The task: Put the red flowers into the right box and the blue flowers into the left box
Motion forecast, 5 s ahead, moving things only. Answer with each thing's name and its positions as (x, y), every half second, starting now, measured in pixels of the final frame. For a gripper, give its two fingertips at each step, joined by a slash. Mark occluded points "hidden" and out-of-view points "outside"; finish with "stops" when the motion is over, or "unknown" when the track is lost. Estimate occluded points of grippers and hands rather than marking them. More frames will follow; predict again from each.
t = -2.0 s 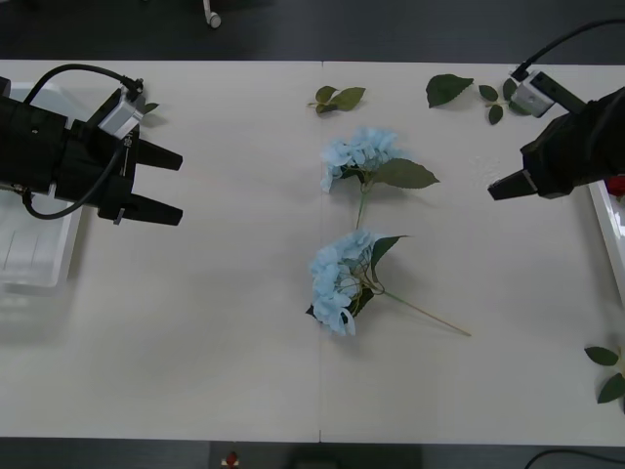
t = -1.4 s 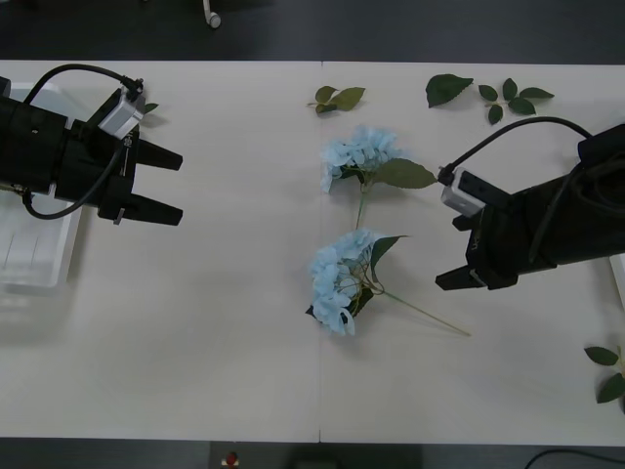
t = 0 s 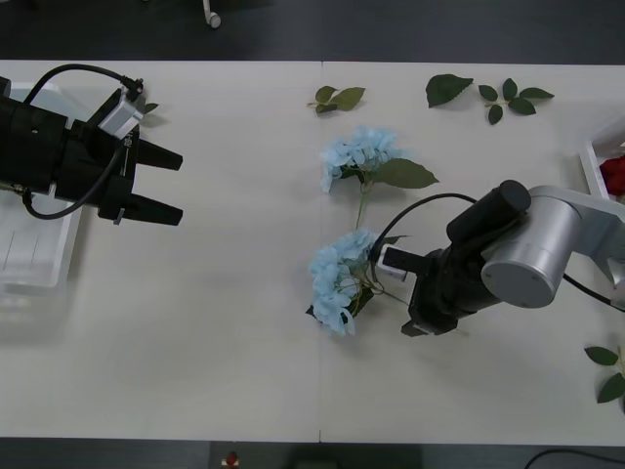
blue hydrangea flower: (361, 283) (361, 283) (364, 279) (381, 235) (394, 109) (347, 44) (325, 29) (312, 24) stops
robot's left gripper: (180, 214)/(180, 166) (180, 214)/(180, 166) (180, 214)/(180, 166) (180, 214)/(180, 166) (180, 214)/(181, 166) (183, 200)/(187, 155) (226, 179)/(224, 162) (285, 179)/(280, 174) (328, 174)/(319, 166) (325, 169)/(324, 169) (324, 168)/(324, 167)
robot's right gripper: (405, 328)/(419, 280) (390, 321)/(403, 283) (396, 301)/(396, 301) (415, 275)/(415, 275) (424, 162)/(424, 162) (350, 107)/(350, 107) (303, 80)/(303, 80) (286, 70)/(286, 70) stops

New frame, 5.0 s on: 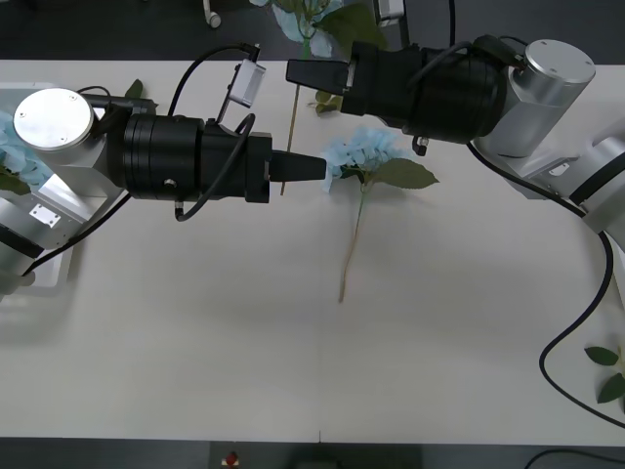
blue hydrangea flower: (311, 27) (297, 20) (174, 24) (51, 28) (3, 75) (8, 140) (14, 155) (16, 164) (18, 173) (19, 178) (19, 178)
robot's left gripper: (324, 168)/(324, 167) (300, 158)/(300, 158) (131, 112)/(130, 112) outside outside outside outside outside outside outside (115, 228)/(61, 225)
robot's right gripper: (286, 65)/(288, 67) (293, 77)/(305, 77) (329, 91)/(337, 87) (364, 134)/(394, 146) (382, 152)/(437, 170) (356, 170)/(411, 181) (334, 188)/(387, 191) (330, 215)/(379, 216) (330, 212)/(378, 214) (332, 210)/(378, 211) (349, 211)/(363, 211)

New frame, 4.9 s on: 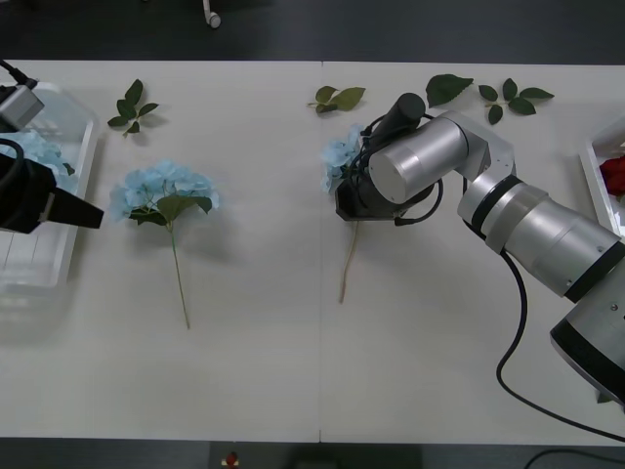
blue hydrangea flower: (370, 184) (362, 181) (368, 163) (410, 98) (407, 45) (374, 26) (341, 24) (329, 23) (318, 22) (313, 22) (304, 19)
blue hydrangea flower: (167, 211) (167, 211) (167, 211) (167, 211) (169, 211) (162, 182) (147, 135) (70, 76) hidden hidden (3, 140)
robot's left gripper: (92, 220)/(39, 214) (165, 261)/(109, 255) (190, 261)/(139, 258) (210, 258)/(160, 256) (208, 263)/(176, 262) (194, 258)/(193, 258) (165, 204)/(164, 204) (37, 144)/(37, 144) outside outside outside
robot's right gripper: (344, 211)/(367, 211) (355, 211)/(356, 211) (371, 195)/(371, 195) (418, 140)/(418, 140) (408, 92)/(408, 92) (360, 69)/(361, 69) (323, 71)/(323, 71) (319, 68)/(320, 68) (304, 69)/(304, 69) (305, 68)/(305, 68) (299, 66)/(299, 66)

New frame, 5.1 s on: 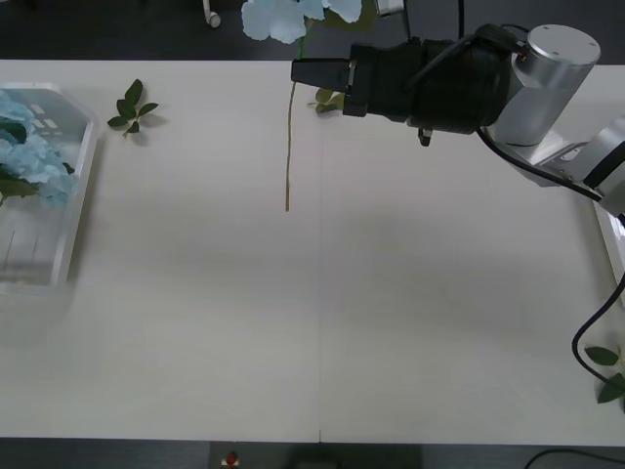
blue hydrangea flower: (302, 19) (283, 14) (265, 10) (246, 6) (246, 5) (247, 5) (248, 4) (249, 3) (250, 2) hidden hidden
robot's left gripper: outside outside outside (40, 136)/(60, 121) (160, 150)/(174, 139) (242, 171)/(247, 159) (254, 169)/(255, 168) (255, 168)/(255, 168) (244, 161)/(244, 161) (150, 123)/(150, 123) outside
robot's right gripper: (292, 65)/(292, 64) (281, 48)/(281, 48) (256, 48)/(256, 48) (235, 44)/(235, 44) (235, 42)/(236, 42) (236, 42)/(236, 42) (236, 40)/(237, 40) (235, 40)/(239, 41) (246, 48)/(264, 46) (285, 49)/(299, 42) (342, 114)/(351, 90)

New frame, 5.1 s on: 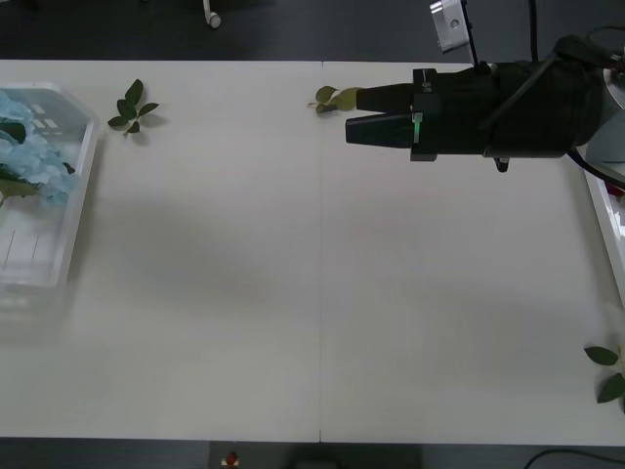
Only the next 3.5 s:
robot's left gripper: outside outside outside outside outside outside outside (79, 220)/(91, 167)
robot's right gripper: (346, 125)/(355, 99) (382, 159)/(378, 131) (384, 169)/(380, 140) (382, 177)/(378, 150) stops

